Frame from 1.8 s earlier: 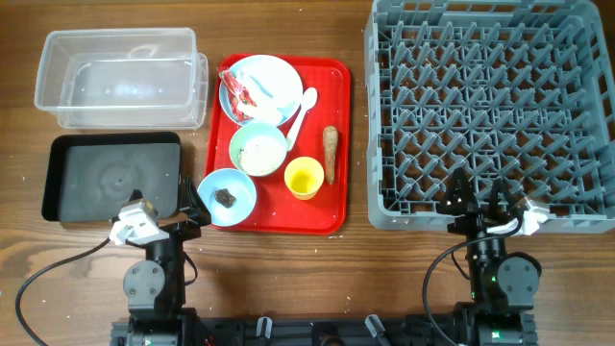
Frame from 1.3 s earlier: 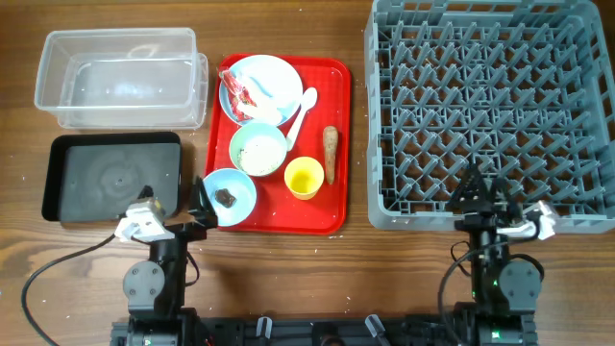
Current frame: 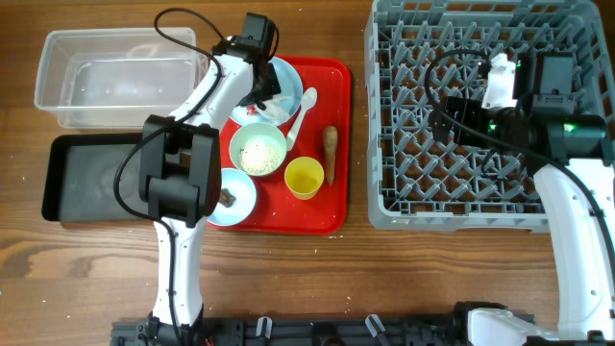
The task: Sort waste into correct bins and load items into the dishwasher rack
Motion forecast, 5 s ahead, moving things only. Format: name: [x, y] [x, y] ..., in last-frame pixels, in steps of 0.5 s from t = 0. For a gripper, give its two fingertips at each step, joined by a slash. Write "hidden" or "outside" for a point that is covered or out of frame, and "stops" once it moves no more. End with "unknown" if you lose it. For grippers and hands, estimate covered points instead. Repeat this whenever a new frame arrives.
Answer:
red wrapper: [240, 98] [140, 37] [110, 95] stops
crumpled white napkin: [268, 100] [161, 33] [147, 84] stops
yellow cup: [304, 178] [304, 178] [304, 178] [304, 178] [313, 140] [328, 78] [378, 71] [421, 142] [431, 191] stops
robot's left gripper: [257, 95]/[262, 94] [138, 6]/[138, 6] [139, 54]/[178, 27] [274, 158]/[306, 164] [312, 145]/[312, 145] [318, 90]/[318, 89] [323, 97]/[323, 86] [264, 114]/[285, 110] [249, 113]/[272, 110] [273, 133]/[293, 133] [276, 158]/[285, 158]
robot's right gripper: [431, 118]/[479, 125] [431, 119]/[479, 126] [431, 120]/[479, 128] [431, 121]/[479, 128] [410, 113]/[451, 118] [336, 97]/[347, 72] [340, 86]/[345, 75] [429, 160]/[457, 167] [415, 178]/[464, 189] [403, 106]/[452, 117] [407, 108]/[456, 116]

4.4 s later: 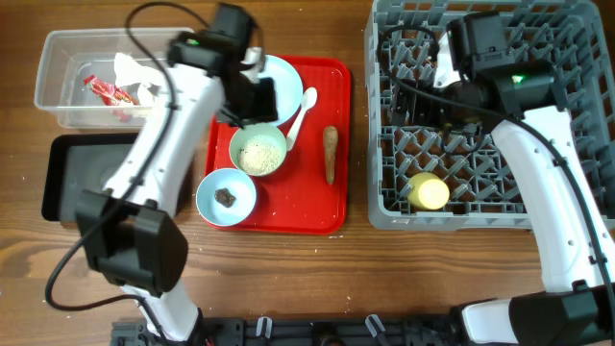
green bowl: [258, 149] [258, 149] [263, 140] [147, 147] [136, 147] [124, 148] [137, 149] [200, 157] [292, 169] stops
white rice: [258, 156] [258, 156] [264, 148] [141, 149] [137, 167] [133, 186] stops
robot's left gripper: [259, 120]/[278, 118] [272, 156]/[288, 156] [290, 138]/[290, 138] [166, 120]/[166, 120] [112, 128]/[112, 128] [99, 128]/[99, 128] [126, 127]/[126, 127] [233, 105]/[233, 105] [320, 162]/[321, 162] [248, 166]/[274, 166] [251, 202]/[257, 202]
robot's right gripper: [393, 110]/[442, 118] [407, 108]/[456, 116] [407, 108]/[456, 116] [408, 108]/[457, 116] [407, 108]/[456, 117] [408, 112]/[457, 121] [407, 109]/[457, 116] stops

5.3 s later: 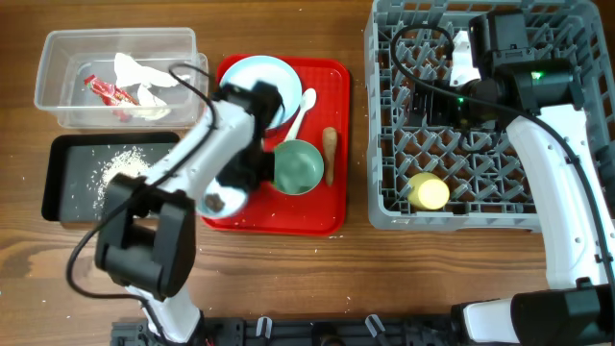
light blue bowl: [220, 189] [144, 162] [111, 136] [148, 145] [196, 162] [243, 180] stops
dark brown food scrap: [213, 202] [144, 178] [123, 176] [125, 179] [125, 179] [125, 179] hidden [125, 179] stops
robot's left gripper: [248, 195]/[248, 195] [135, 127]/[135, 127] [91, 123]/[91, 123] [214, 146]/[214, 146] [257, 185]/[280, 182] [264, 113]/[293, 114] [269, 100]/[296, 108] [225, 97]/[251, 90] [144, 96]/[171, 77] stops
robot's right gripper: [407, 110]/[457, 114] [407, 109]/[457, 114] [407, 109]/[457, 113] [407, 108]/[457, 112] [407, 107]/[457, 111] [406, 103]/[456, 107] [404, 97]/[454, 101] [312, 82]/[346, 89] [276, 117]/[294, 121] [295, 116]/[316, 118] [311, 123]/[315, 123]

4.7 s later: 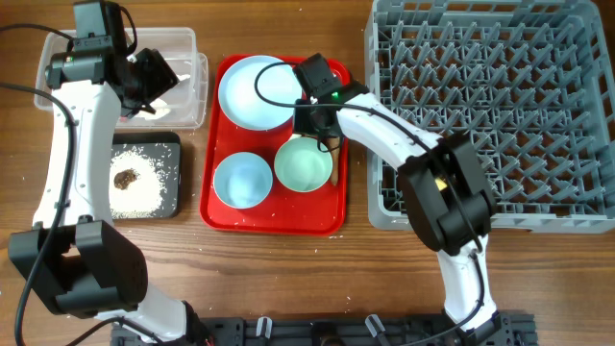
green bowl: [303, 164] [307, 179] [311, 191] [311, 191] [311, 191] [335, 140] [412, 50] [450, 15] [438, 34] [424, 60] [422, 61]
light blue bowl: [243, 180] [243, 180] [243, 180] [243, 180] [243, 180] [243, 180] [243, 180] [243, 180] [243, 180] [258, 175] [333, 151]
white plastic spoon: [301, 117] [308, 111] [320, 110] [351, 129] [381, 149] [393, 157] stops
robot's left gripper: [144, 96]/[171, 77] [144, 98]/[172, 77] [141, 99]/[174, 75] [140, 97]/[175, 72] [135, 94]/[175, 65] stops
robot's right gripper: [298, 121]/[318, 123] [312, 118]/[312, 119] [350, 79]/[351, 79] [378, 135]/[411, 136] [318, 172]/[344, 166] [341, 174]/[341, 174] [473, 10]/[473, 10] [480, 17]/[480, 17] [413, 48]/[448, 30] [271, 136]/[297, 129] [275, 179]/[276, 179]

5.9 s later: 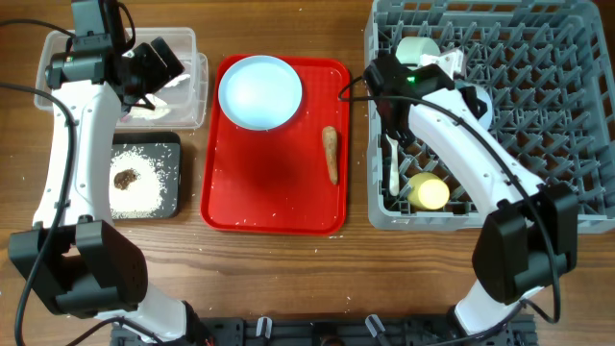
light blue bowl: [469, 108] [460, 88] [435, 108] [425, 117] stops
light blue plate: [260, 92] [260, 92] [260, 92] [260, 92] [260, 92] [324, 53] [426, 22] [504, 53] [492, 67] [483, 71] [483, 71]
robot's right gripper: [484, 107]/[485, 107] [479, 84]/[479, 84] [420, 127]/[454, 105] [291, 54]/[326, 50] [284, 101]/[304, 108] [311, 107]/[311, 107] [537, 11]/[537, 11] [559, 60]/[560, 60] [536, 52]/[536, 52] [491, 55]/[544, 46] [395, 58]/[441, 61]

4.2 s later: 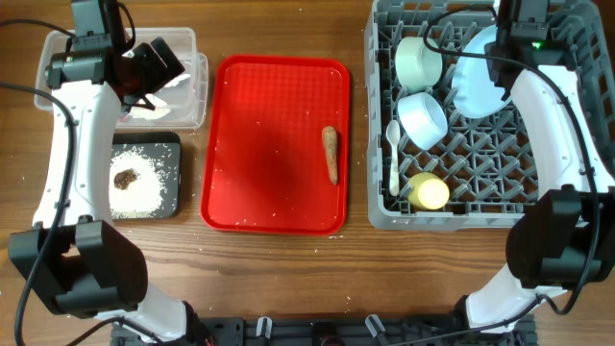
brownish carrot: [331, 154] [331, 154] [331, 154] [331, 154] [324, 155] [317, 156] [162, 159] [135, 187] [137, 194] stops
robot's left gripper: [134, 94]/[174, 65] [134, 94]/[174, 65] [134, 94]/[174, 65] [137, 97]/[177, 68] [297, 135]/[337, 135] [322, 139]/[324, 139] [107, 135]/[109, 131] [118, 194]/[122, 177] [104, 174]/[125, 136] [135, 130]/[179, 104] [138, 129]/[180, 104]
robot's right gripper: [525, 53]/[533, 51] [490, 41]/[554, 35] [336, 90]/[385, 93] [359, 92]/[408, 103] [504, 71]/[555, 101] [502, 78]/[554, 107] [467, 71]/[518, 94] [341, 89]/[392, 87] [351, 85]/[405, 78] [431, 84]/[500, 85] [435, 84]/[504, 87]

